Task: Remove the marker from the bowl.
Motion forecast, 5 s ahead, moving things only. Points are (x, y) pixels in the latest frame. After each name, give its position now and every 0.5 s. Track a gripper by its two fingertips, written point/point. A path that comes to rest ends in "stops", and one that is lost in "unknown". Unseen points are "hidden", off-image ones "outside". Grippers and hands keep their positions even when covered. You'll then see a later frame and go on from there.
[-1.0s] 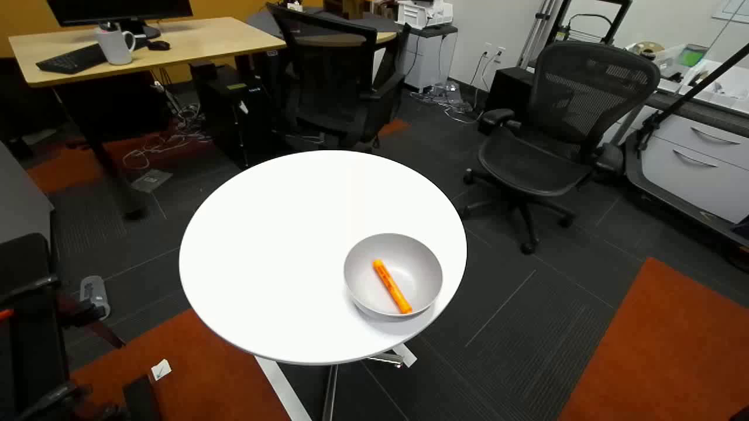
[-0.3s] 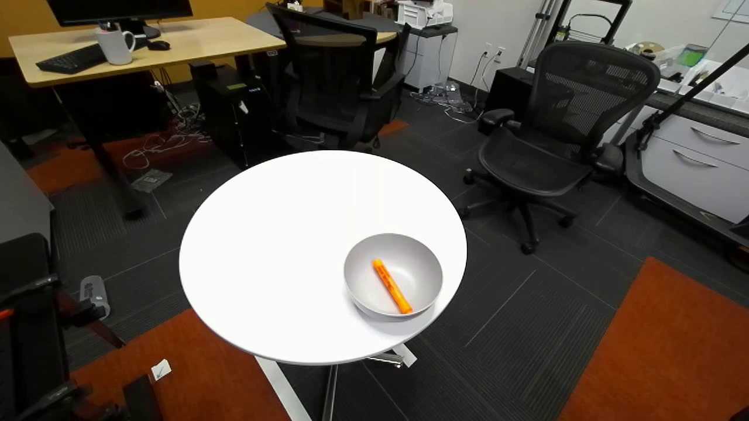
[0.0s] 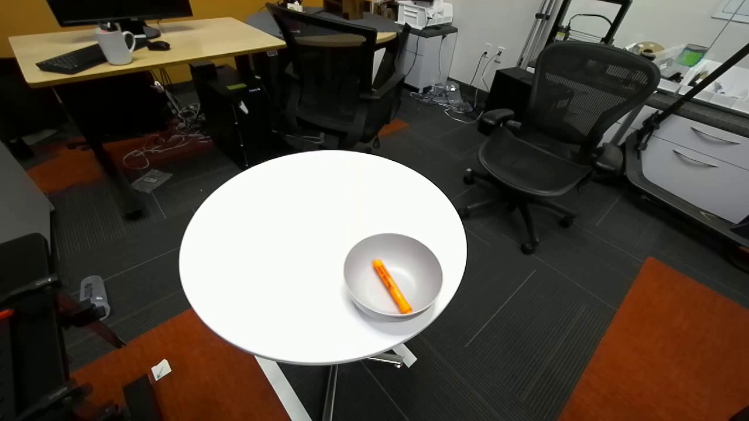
gripper: outside (219, 20)/outside (305, 87)/(316, 49) (343, 163)/(373, 123) (354, 204)/(394, 168) (354, 201)/(394, 165) (362, 205)/(407, 174) (357, 238)/(404, 218) (358, 263)/(403, 247) (366, 281)/(406, 263) (367, 294)/(404, 273)

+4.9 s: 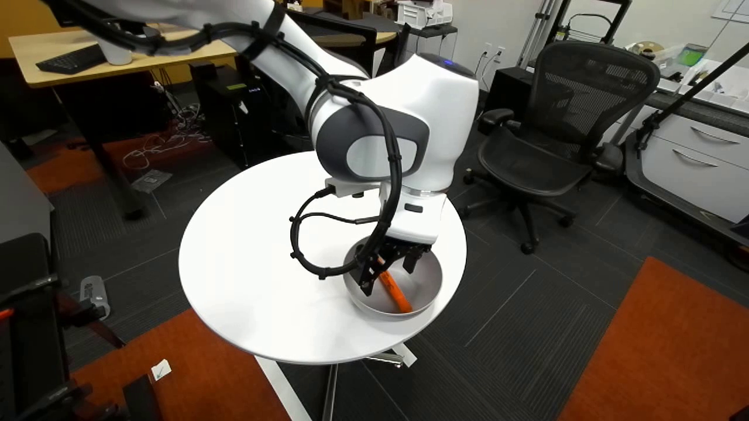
orange marker: (392, 287) (392, 287) (383, 289) (392, 283) (401, 252) (378, 224) (335, 208) (296, 201) (275, 208) (279, 221) (283, 243)
gripper: (369, 291)/(406, 270) (365, 302)/(400, 282) (376, 300)/(390, 292) (387, 295)/(394, 290) (406, 260)/(413, 255) (380, 230)/(387, 224) (337, 216)/(343, 210) (302, 205)/(305, 199) (281, 214)/(282, 209) (287, 227)/(285, 219) (289, 233)/(285, 210)

